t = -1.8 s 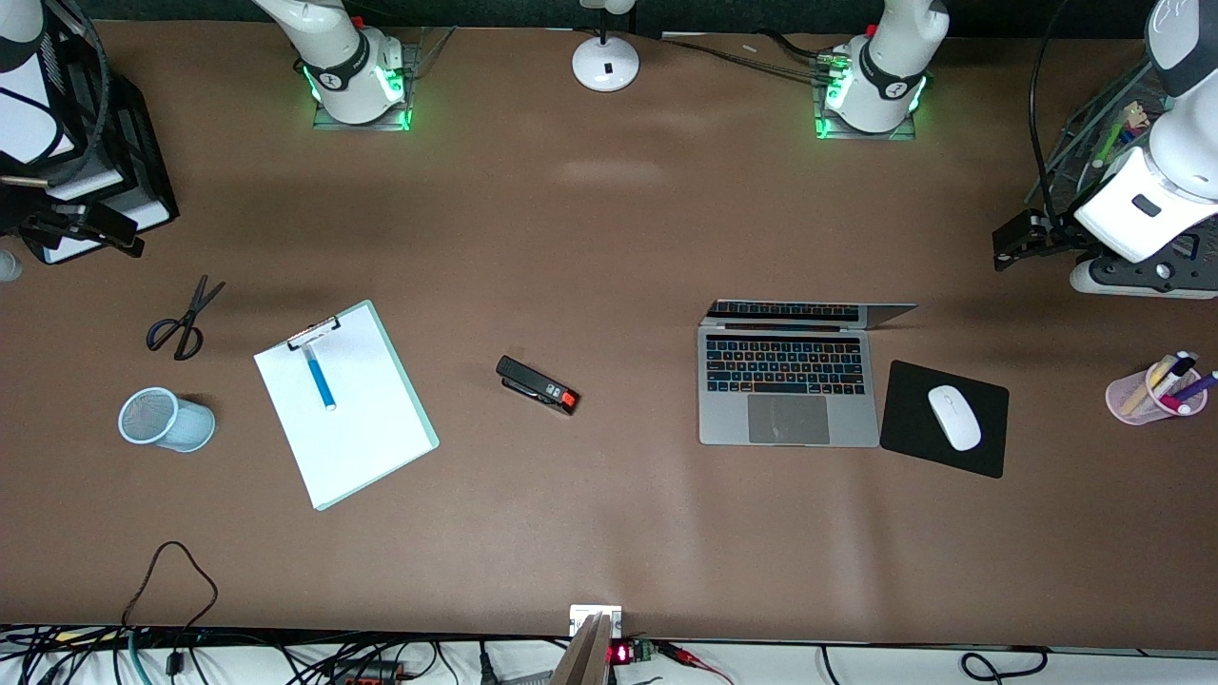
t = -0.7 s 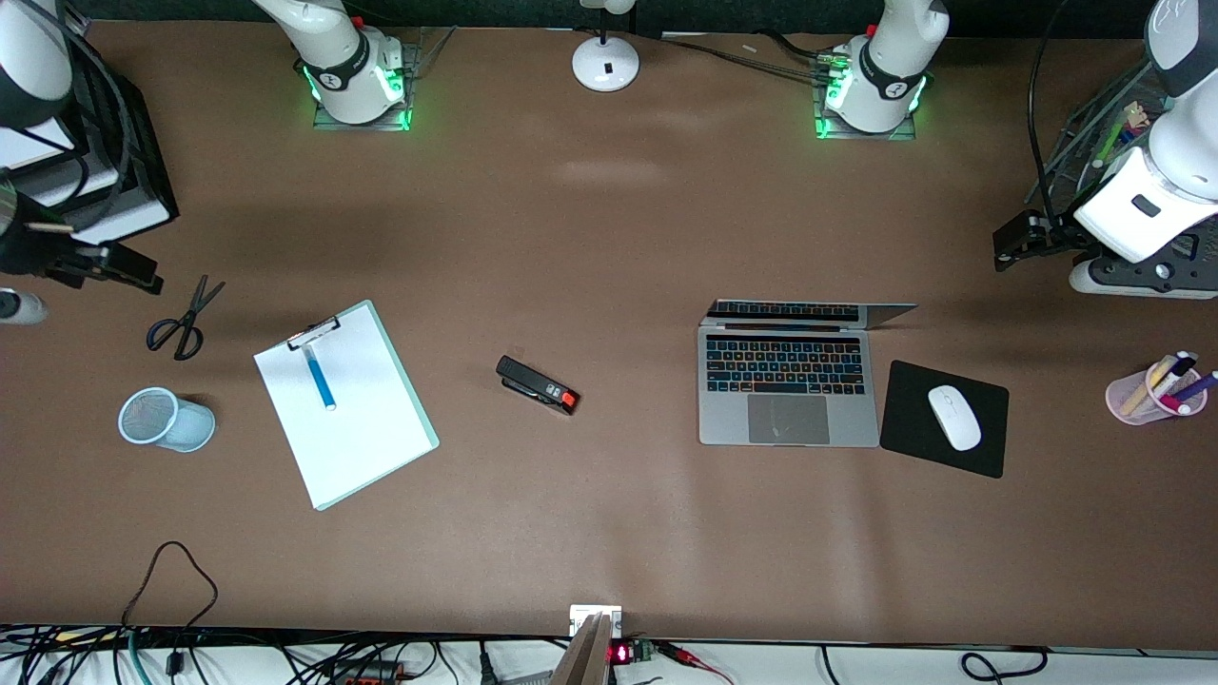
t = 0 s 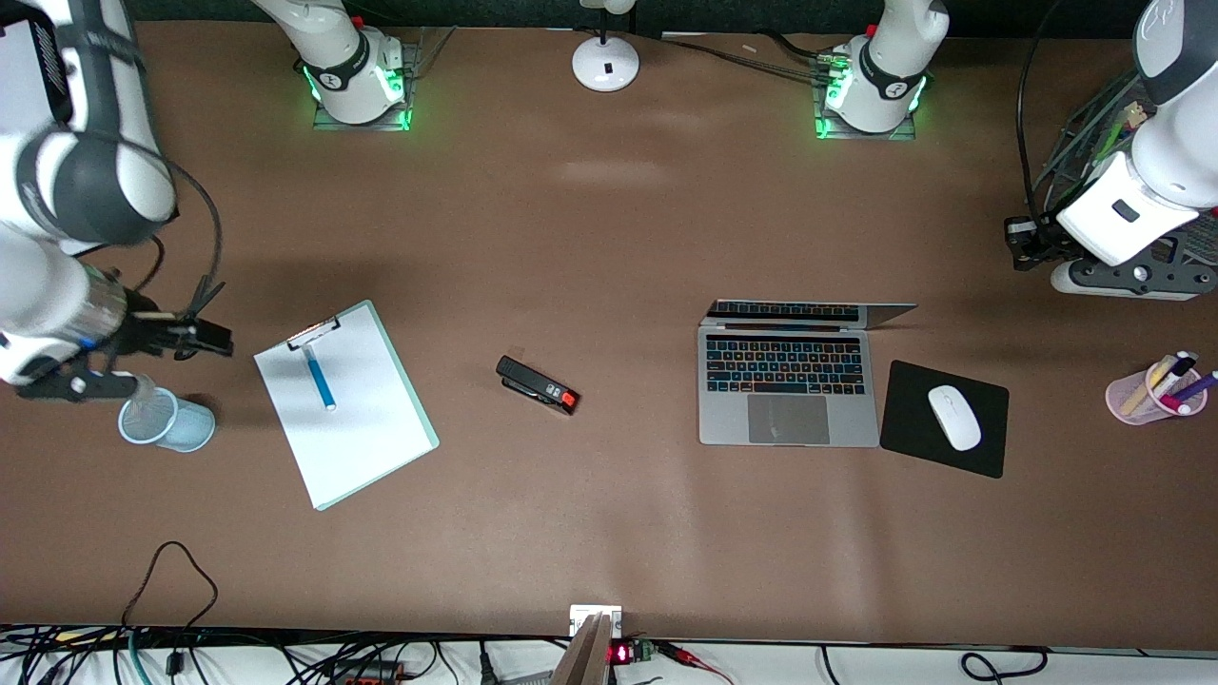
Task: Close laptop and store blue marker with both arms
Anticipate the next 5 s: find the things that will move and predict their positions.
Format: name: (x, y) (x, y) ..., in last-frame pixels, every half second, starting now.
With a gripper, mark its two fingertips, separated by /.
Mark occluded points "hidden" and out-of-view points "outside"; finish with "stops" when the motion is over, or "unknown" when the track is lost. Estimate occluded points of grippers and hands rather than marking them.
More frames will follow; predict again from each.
robot's left gripper: (1015, 264)/(1020, 265) (956, 235)/(957, 235) (885, 236)/(886, 236) (849, 266)/(850, 266) (831, 296)/(831, 296) (820, 330)/(821, 330) (815, 360)/(816, 360) (810, 374)/(811, 374) (802, 396)/(803, 396) (802, 417)/(802, 417) (794, 429)/(794, 429)
robot's right gripper: (160, 348)/(224, 349) (223, 398)/(281, 388) (255, 415)/(308, 396) (277, 416)/(325, 395) (288, 416)/(328, 398) (296, 412)/(332, 394) (301, 411)/(333, 395) (304, 412)/(335, 397) stops

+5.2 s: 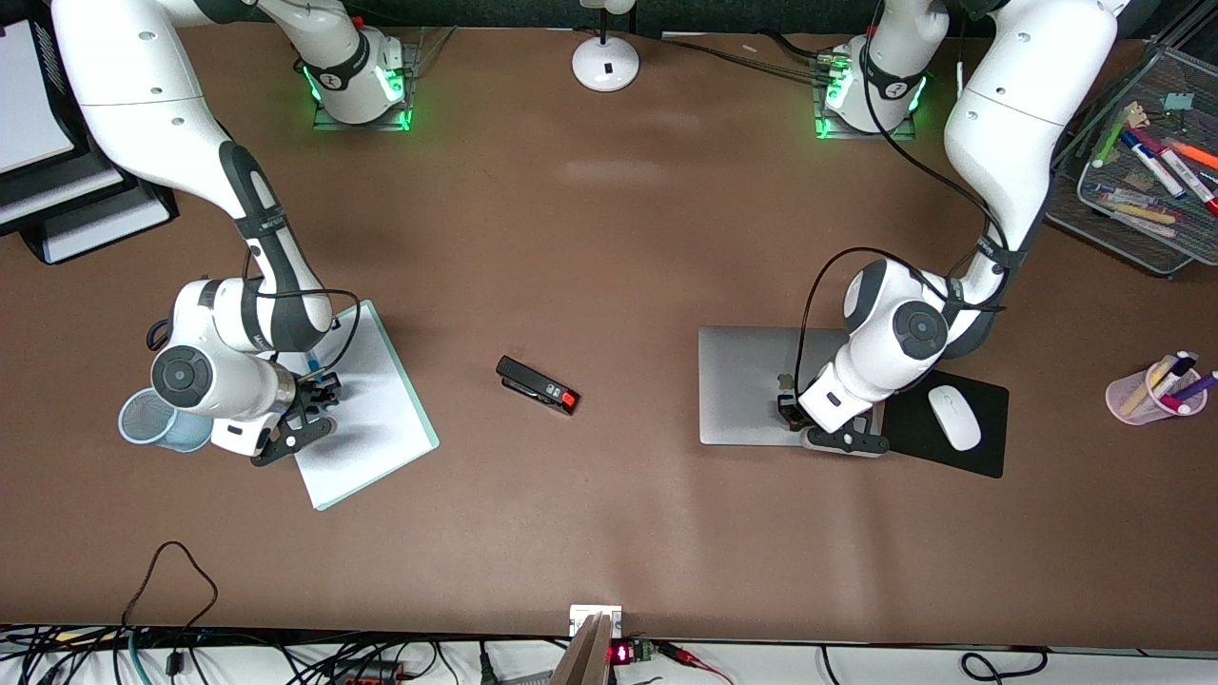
blue marker: (320, 377) (320, 377) (320, 377) (316, 380) (303, 390) hidden hidden (110, 398) (107, 390) (112, 395) (119, 402)
robot's left gripper: (791, 427)/(792, 427) (792, 428)/(792, 428) (813, 423)/(814, 423) (850, 374)/(852, 374) (873, 304)/(907, 308) (901, 277)/(974, 286) (980, 265)/(1060, 272) stops
robot's right gripper: (313, 408)/(331, 400) (315, 408)/(330, 401) (316, 408)/(330, 401) (318, 407)/(327, 403) (298, 435)/(308, 430) (228, 423)/(238, 415) (164, 423)/(172, 412) (133, 409)/(140, 397) (133, 395)/(139, 384) (141, 412)/(146, 401) (141, 412)/(147, 402)

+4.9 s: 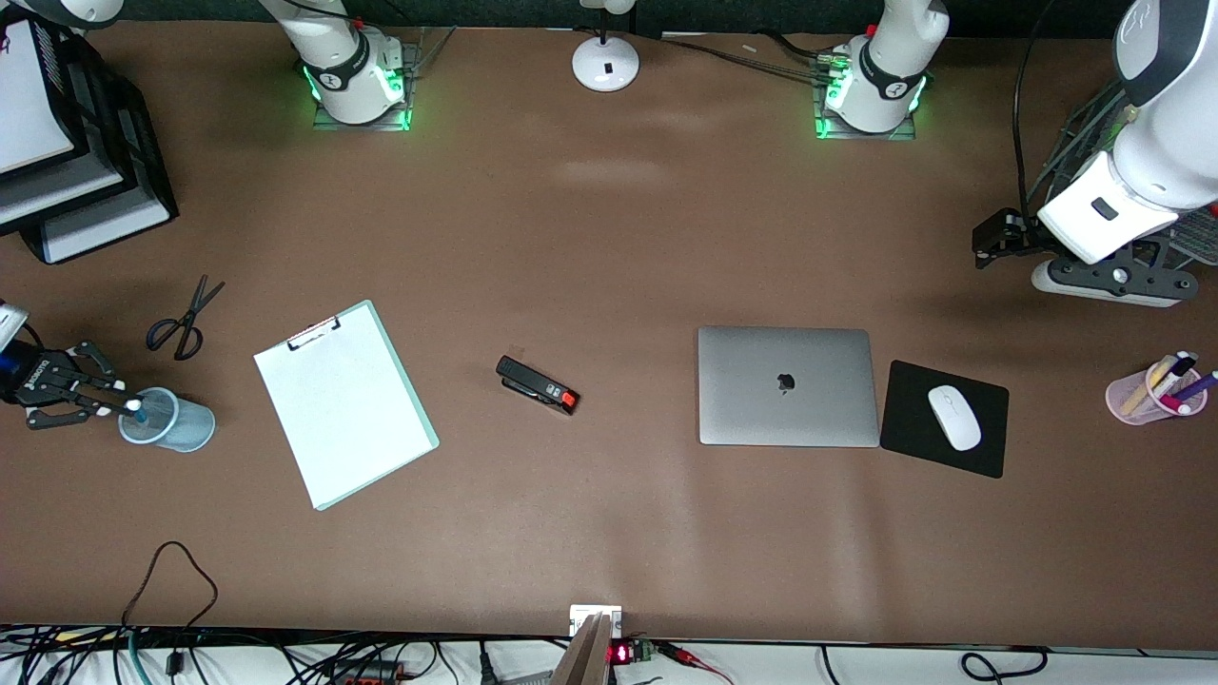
blue marker: (116, 401) (128, 402) (141, 403) (146, 405) (164, 421) (166, 422) (166, 422) (166, 422) (166, 422) hidden (166, 422)
robot's right gripper: (139, 412)/(145, 401) (160, 415)/(166, 404) (161, 412)/(167, 402) (165, 411)/(170, 402) (124, 428)/(147, 386) (79, 428)/(106, 368) (60, 418)/(91, 349) (148, 412)/(180, 348) (189, 399)/(239, 351) (205, 376)/(267, 354) (185, 347)/(251, 345)

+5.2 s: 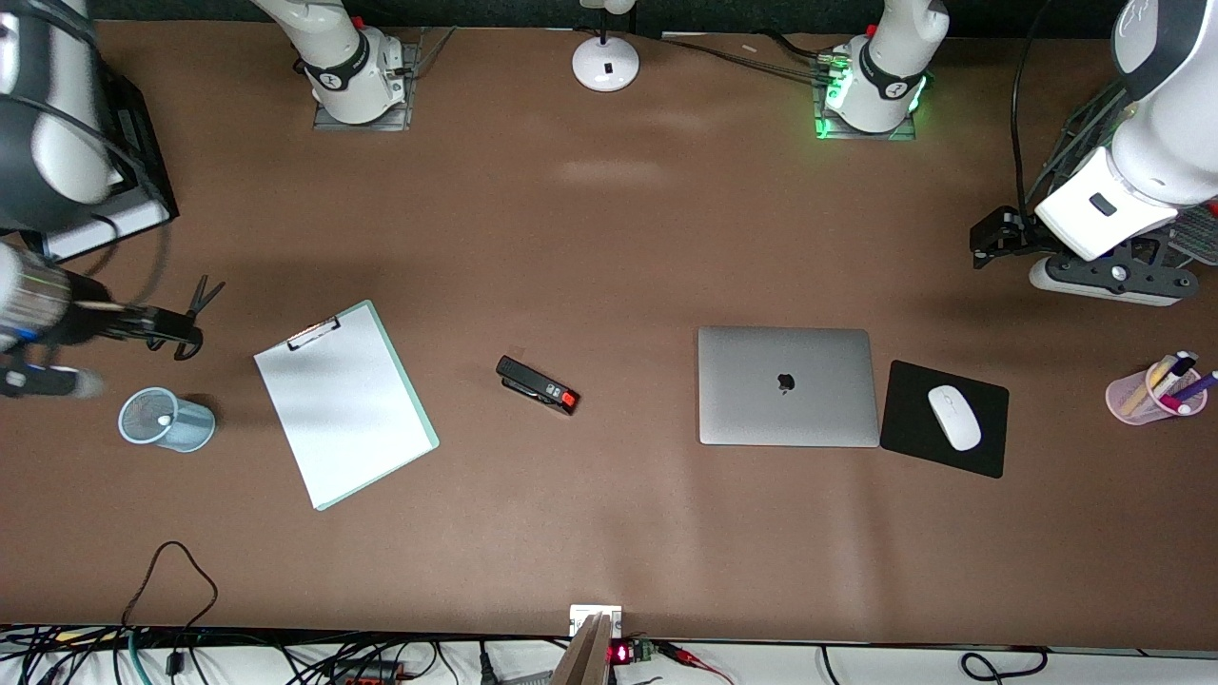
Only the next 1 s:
robot's right gripper: (123, 331)/(189, 336) (66, 276)/(139, 282) (70, 251)/(143, 256)

